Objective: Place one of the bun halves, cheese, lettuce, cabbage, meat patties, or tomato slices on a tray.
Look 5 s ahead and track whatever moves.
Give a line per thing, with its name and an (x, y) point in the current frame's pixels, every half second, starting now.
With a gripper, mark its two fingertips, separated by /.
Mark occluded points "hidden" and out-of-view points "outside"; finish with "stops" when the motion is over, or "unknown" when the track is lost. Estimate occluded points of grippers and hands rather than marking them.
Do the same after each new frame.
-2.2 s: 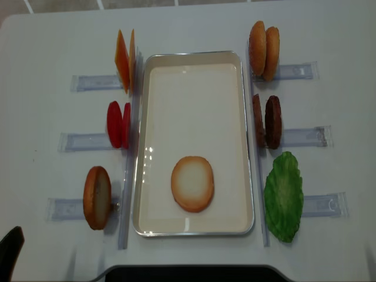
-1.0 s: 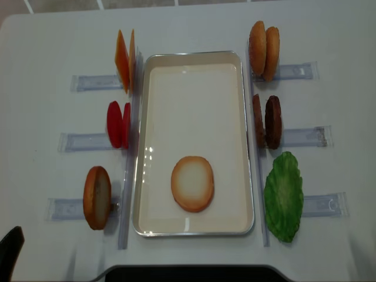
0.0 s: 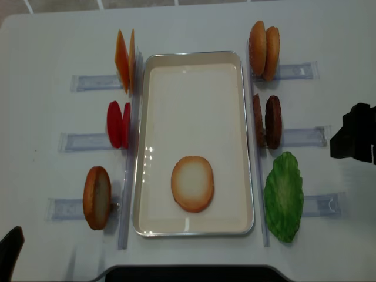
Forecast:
green lettuce leaf: (286, 195) (286, 195) (286, 195) (286, 195) (286, 195) (285, 194) (282, 192) (279, 179) (263, 164) (228, 156) (193, 148)
right gripper: (332, 152)/(336, 156) (297, 174)/(304, 184) (281, 163)/(289, 173) (270, 159)/(279, 171) (265, 169)/(275, 180) (272, 179)/(282, 187) (277, 181)/(285, 186) (275, 168)/(284, 174) (261, 151)/(269, 159) (233, 142)/(235, 149) (205, 132)/(202, 139)

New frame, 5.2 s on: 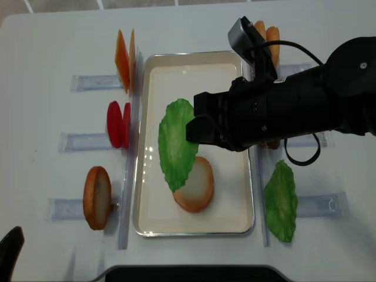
green lettuce leaf: (179, 145) (177, 158) (180, 168) (180, 167) (180, 176) (182, 175) (184, 175) (187, 177) (190, 179) stops
right gripper: (193, 128)/(188, 135) (189, 142)/(184, 148) (193, 151)/(189, 158) (193, 148)/(188, 156) (193, 156)/(187, 163) (196, 156)/(191, 163) (199, 157)/(194, 164) (194, 158)/(201, 166) (197, 151)/(214, 159) (211, 136)/(229, 141) (238, 124)/(252, 125)

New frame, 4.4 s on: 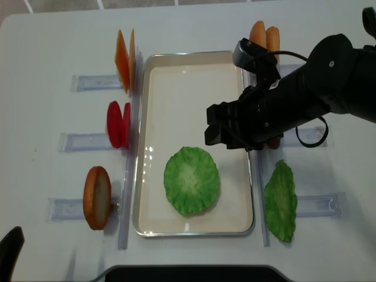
right gripper: (206, 139)/(226, 145) (229, 126)/(245, 128) (274, 113)/(287, 116) (344, 100)/(359, 100) outside outside outside outside outside outside outside

